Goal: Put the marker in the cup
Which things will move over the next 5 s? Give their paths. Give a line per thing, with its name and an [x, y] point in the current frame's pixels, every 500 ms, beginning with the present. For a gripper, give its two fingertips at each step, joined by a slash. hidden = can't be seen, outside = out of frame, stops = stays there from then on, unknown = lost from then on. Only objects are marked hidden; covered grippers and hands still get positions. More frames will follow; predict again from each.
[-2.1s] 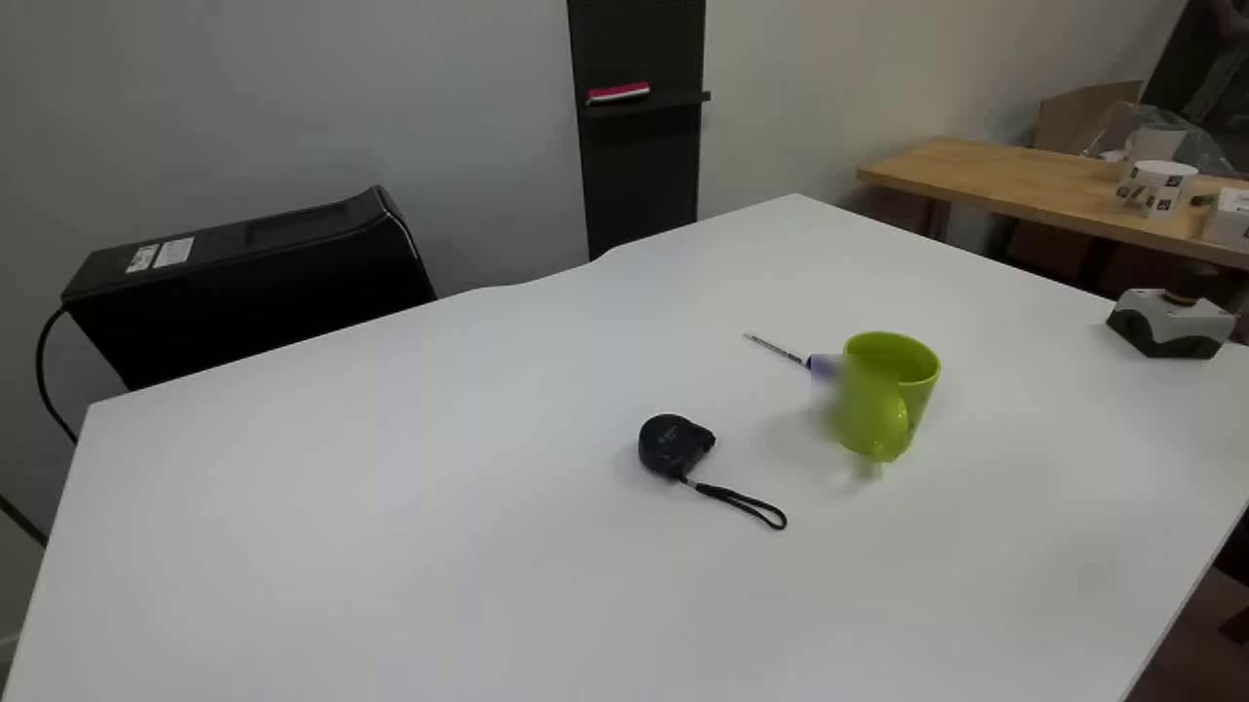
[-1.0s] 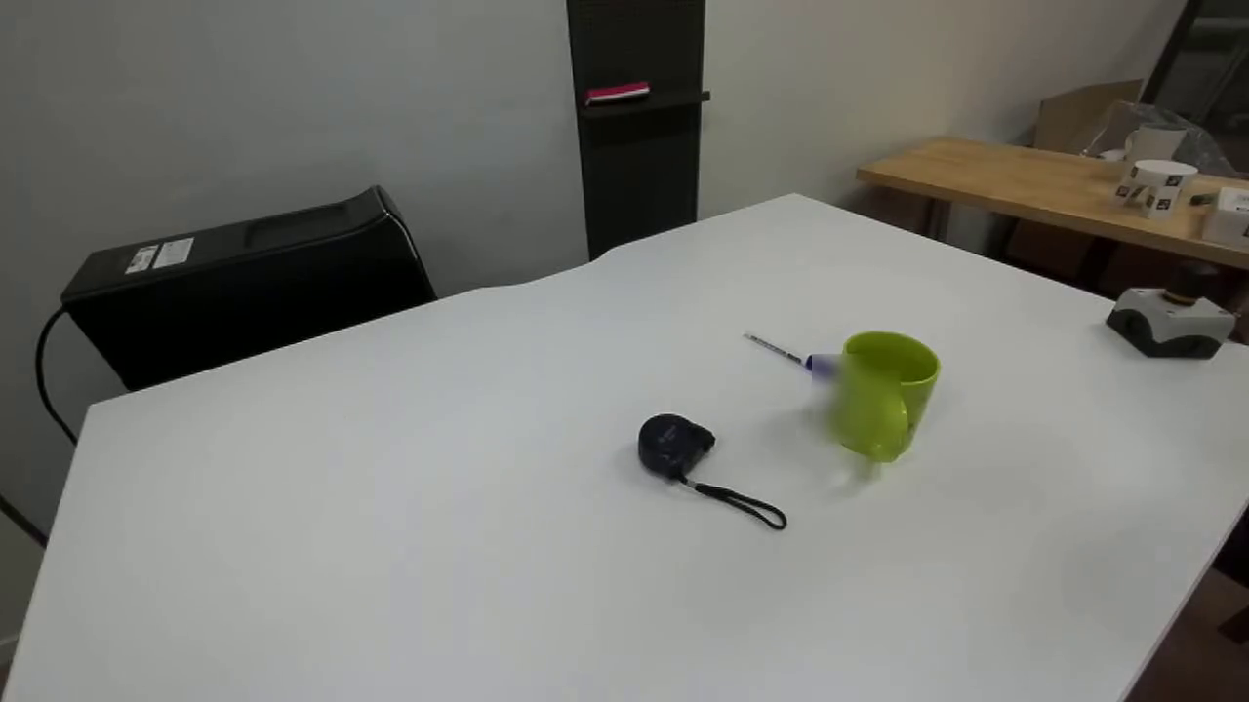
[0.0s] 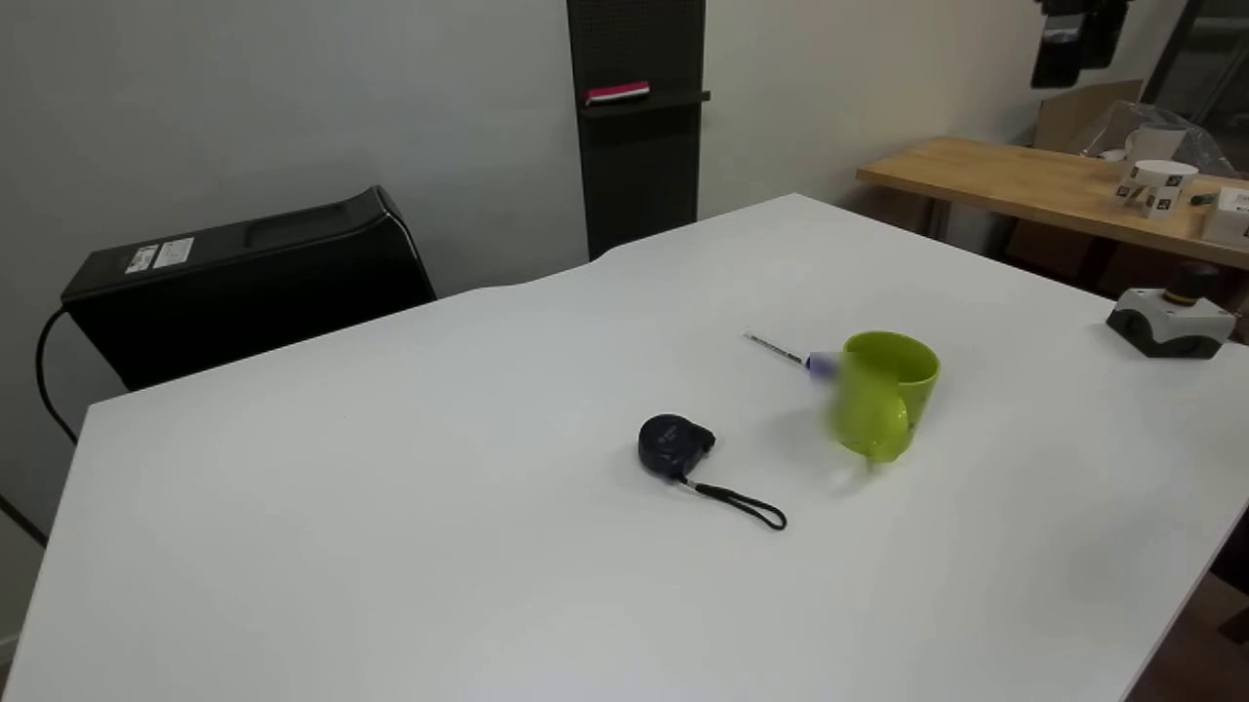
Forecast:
gripper: [1085, 66]/[1052, 84] [1082, 67]/[1047, 86] [1071, 143]/[1040, 168] [989, 210]/[952, 239] [915, 223]/[864, 243] [898, 241]/[849, 262] [900, 256]/[852, 278] [884, 311]/[839, 338] [862, 325]/[818, 354] [845, 319]/[802, 347] [821, 323]/[778, 351]

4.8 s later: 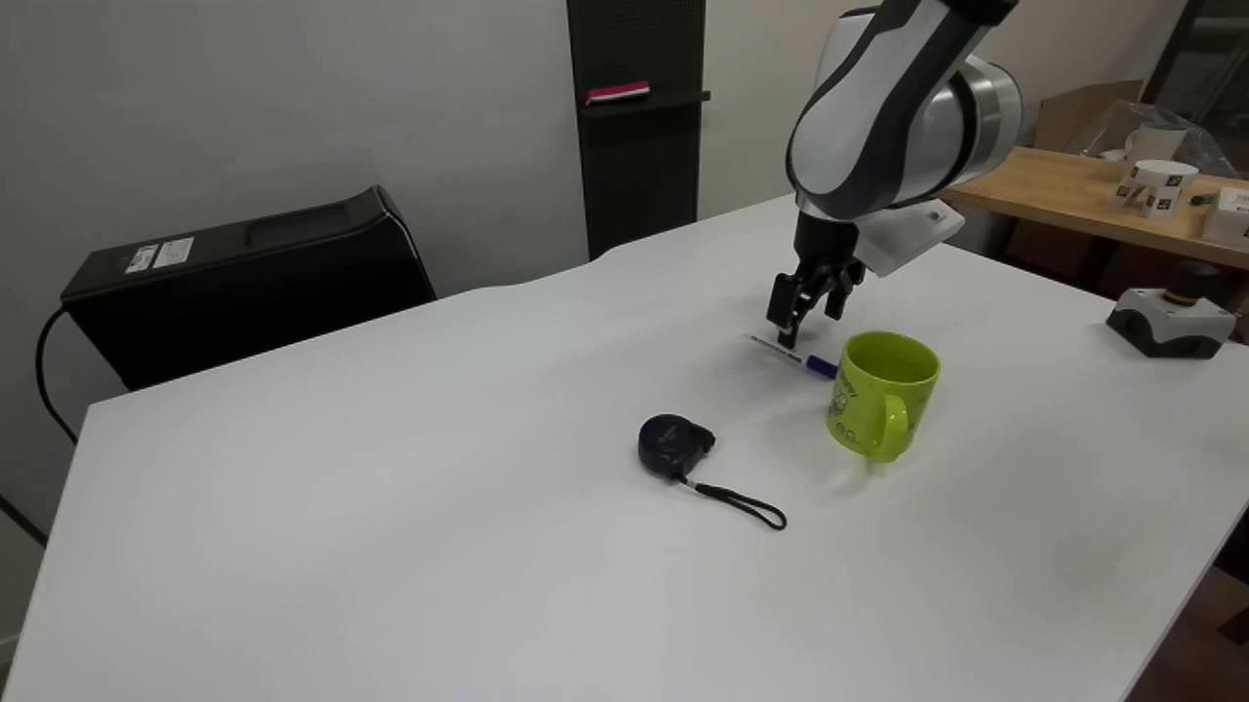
white marker with blue cap: [792, 355] [792, 355] [796, 351] [807, 339] [818, 306] [809, 263] [797, 201] [828, 165] [860, 189] [885, 213] [880, 238]
gripper: [831, 318]/[789, 345] [808, 332]/[769, 358] [793, 336]/[776, 347] [795, 332]/[785, 339] [802, 297]/[791, 303] [791, 253]/[780, 259] [775, 182]/[763, 189] [805, 128]/[791, 136] [841, 104]/[825, 112] [863, 177]/[844, 186] [857, 222]/[838, 232]

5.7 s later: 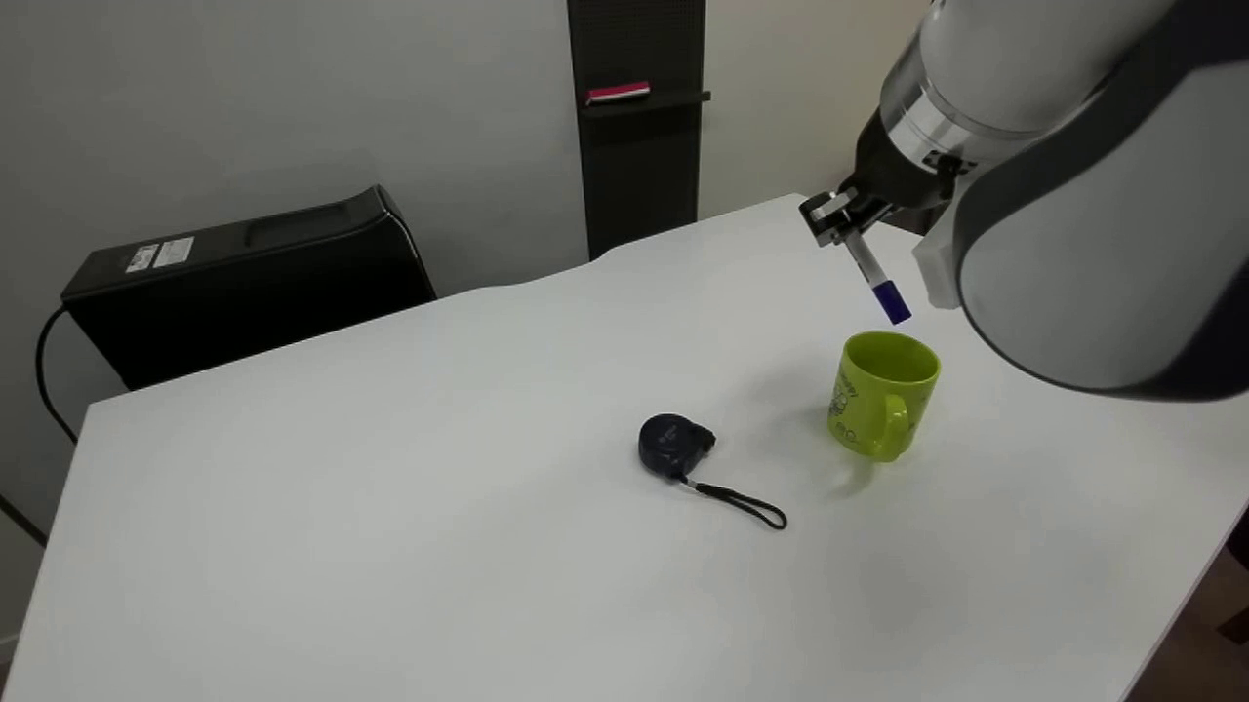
white marker with blue cap: [872, 273] [874, 296] [877, 305] [881, 316] [885, 333] [889, 349] [886, 365] stops
gripper: [849, 227]/[830, 236] [849, 254]/[832, 262] [857, 264]/[839, 271] [857, 274]/[839, 281] [861, 299]/[843, 307] [869, 310]/[851, 318] [884, 317]/[851, 333] [918, 302]/[846, 337] [915, 254]/[839, 293] [870, 242]/[803, 280] [841, 251]/[780, 281]

